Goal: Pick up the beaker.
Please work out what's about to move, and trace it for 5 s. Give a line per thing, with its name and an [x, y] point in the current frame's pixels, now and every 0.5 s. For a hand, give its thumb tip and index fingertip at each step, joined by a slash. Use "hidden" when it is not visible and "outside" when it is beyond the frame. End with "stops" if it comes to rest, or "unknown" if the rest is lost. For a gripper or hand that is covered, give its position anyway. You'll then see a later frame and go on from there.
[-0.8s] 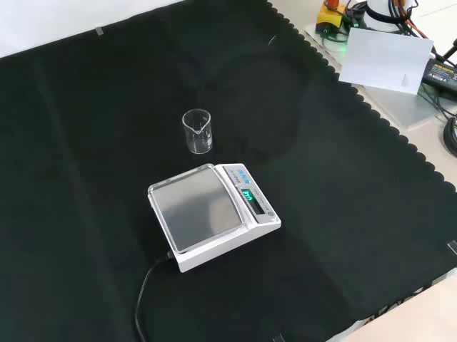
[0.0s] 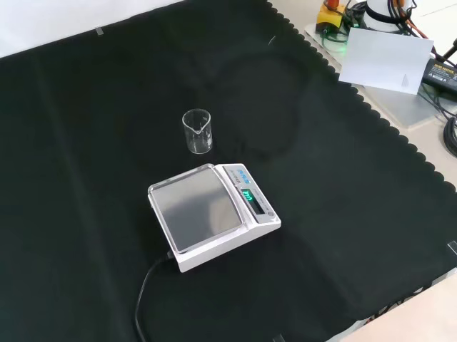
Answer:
white five-fingered robot hand: outside outside [227, 40]/[166, 24] [221, 80]/[160, 72] [227, 94]/[166, 91] [232, 108]/[173, 110] [234, 119]/[175, 123] [232, 126]/[176, 132] [228, 130]/[177, 137] [224, 131]/[184, 139] [221, 132]/[193, 137]

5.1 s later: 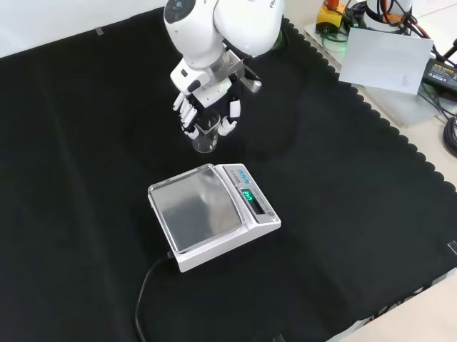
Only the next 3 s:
clear glass beaker: [206, 131] [206, 131] [203, 125] [201, 117] [200, 119] [199, 123] [199, 127]
white five-fingered robot hand: [221, 133]/[195, 136] [221, 133]/[196, 136] [218, 127]/[193, 129] [218, 119]/[191, 121] [218, 121]/[190, 122] [218, 124]/[189, 127] [218, 128]/[189, 131]

